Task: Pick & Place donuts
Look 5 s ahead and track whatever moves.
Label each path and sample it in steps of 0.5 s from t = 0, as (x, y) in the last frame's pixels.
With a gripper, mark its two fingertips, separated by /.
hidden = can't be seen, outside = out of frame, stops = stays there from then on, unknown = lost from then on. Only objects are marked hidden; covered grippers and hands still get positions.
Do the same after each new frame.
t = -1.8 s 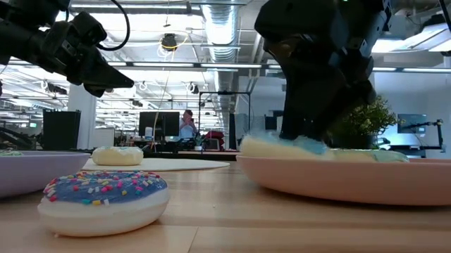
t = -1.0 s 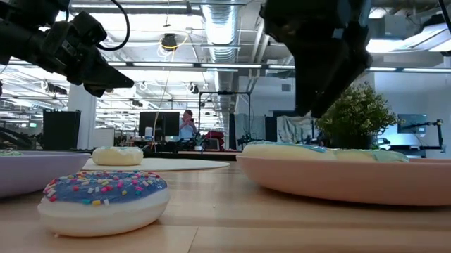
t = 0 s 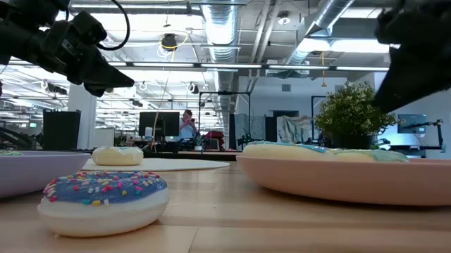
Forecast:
white iced donut with blue drizzle: (117, 156) (117, 156) (117, 156) (117, 156) (117, 156) (117, 156) (117, 156) (128, 147) (187, 103) (282, 107) (400, 143)
robot's left gripper: (134, 83)/(134, 83) (134, 83)/(134, 83) (135, 84)/(135, 83) (140, 80)/(138, 72) (132, 108)/(136, 106) (117, 139)/(120, 142) (109, 161)/(111, 164) (119, 151)/(120, 151) (187, 96)/(188, 94) (316, 80)/(319, 75) (375, 155)/(382, 151)
robot's right gripper: (371, 108)/(378, 113) (349, 121)/(355, 127) (339, 120)/(348, 127) (339, 121)/(347, 127) (339, 121)/(347, 127) (338, 120)/(346, 127) (338, 120)/(346, 127) (338, 120)/(346, 127) (339, 120)/(346, 127) (340, 123)/(347, 129) (342, 124)/(349, 131)

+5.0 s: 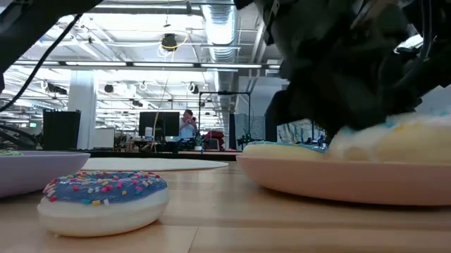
robot's left gripper: (375, 155)/(382, 151) (370, 157)/(376, 154) (358, 161)/(367, 158) (353, 156)/(382, 147) (353, 156)/(383, 145) (338, 133)/(364, 122) (335, 87)/(351, 83) (268, 101)/(271, 102) (204, 84)/(204, 82) (154, 54)/(153, 52) (142, 64)/(140, 63)
robot's right gripper: (342, 124)/(349, 131) (342, 124)/(349, 131) (342, 124)/(349, 131) (342, 125)/(349, 132) (342, 125)/(349, 132) (343, 125)/(350, 132) (347, 129)/(353, 136) (348, 130)/(354, 137) (344, 125)/(350, 133) (330, 104)/(333, 109) (324, 123)/(312, 120)

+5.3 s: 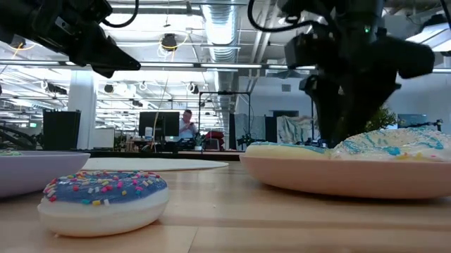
light blue iced donut: (291, 155) (291, 155) (287, 155) (281, 154) stops
pale green iced donut: hidden (359, 159) (356, 159) (351, 159) (350, 159) (350, 159) (350, 159) (350, 159) (341, 147) (339, 147) (338, 153)
robot's right gripper: (347, 143)/(326, 140) (349, 160)/(328, 156) (344, 157)/(330, 155) (341, 156)/(324, 154) (336, 146)/(311, 143) (339, 151)/(316, 149) (339, 160)/(315, 157) (334, 160)/(320, 157) (330, 143)/(317, 142) (326, 143)/(312, 141) (333, 145)/(312, 143)

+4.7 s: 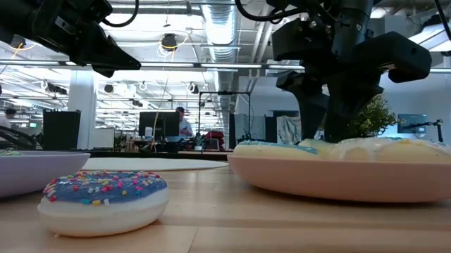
small golden donut with pale icing: hidden hidden hidden hidden hidden hidden hidden hidden hidden (248, 84) (179, 46)
robot's right gripper: (327, 143)/(308, 141) (333, 137)/(316, 137) (336, 109)/(326, 115) (323, 101)/(328, 107) (297, 130)/(313, 135) (291, 149)/(311, 150) (293, 162)/(314, 163) (293, 163)/(311, 164) (294, 162)/(306, 163) (242, 84)/(247, 92) (173, 46)/(180, 59)

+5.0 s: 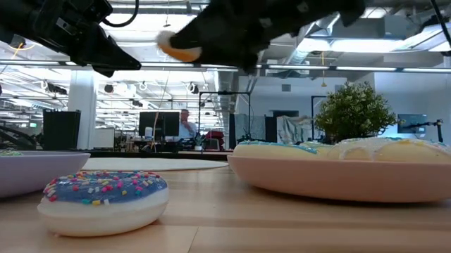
small golden donut with pale icing: (179, 46) (96, 58) (86, 98) (55, 120) (25, 143) (32, 159) hidden hidden hidden hidden hidden
robot's right gripper: (173, 46)/(180, 59) (90, 59)/(108, 71) (79, 98)/(100, 108) (16, 97)/(48, 109) (6, 143)/(45, 148) (2, 149)/(53, 154) (46, 53)/(80, 76) (175, 71)/(183, 81) (225, 86)/(227, 94) (251, 90)/(253, 96) (243, 83)/(244, 89)

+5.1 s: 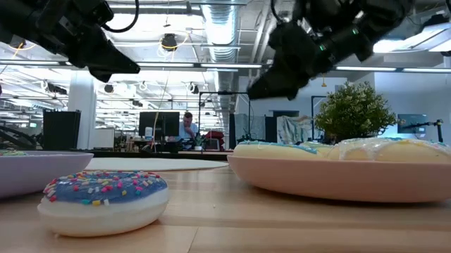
robot's left gripper: (141, 69)/(140, 68) (178, 64)/(178, 64) (248, 32)/(248, 32) outside outside (260, 46)/(261, 44) (232, 76)/(247, 50) (211, 94)/(216, 73) (195, 91)/(203, 53) (144, 101)/(131, 62) (116, 169)/outside
robot's right gripper: (248, 93)/(249, 98) (274, 104)/(274, 109) (279, 110)/(278, 113) (282, 114)/(281, 117) (282, 114)/(282, 118) (283, 114)/(283, 118) (284, 113)/(284, 118) (286, 112)/(287, 119) (287, 109)/(289, 116) (291, 101)/(295, 109) (292, 90)/(296, 99)

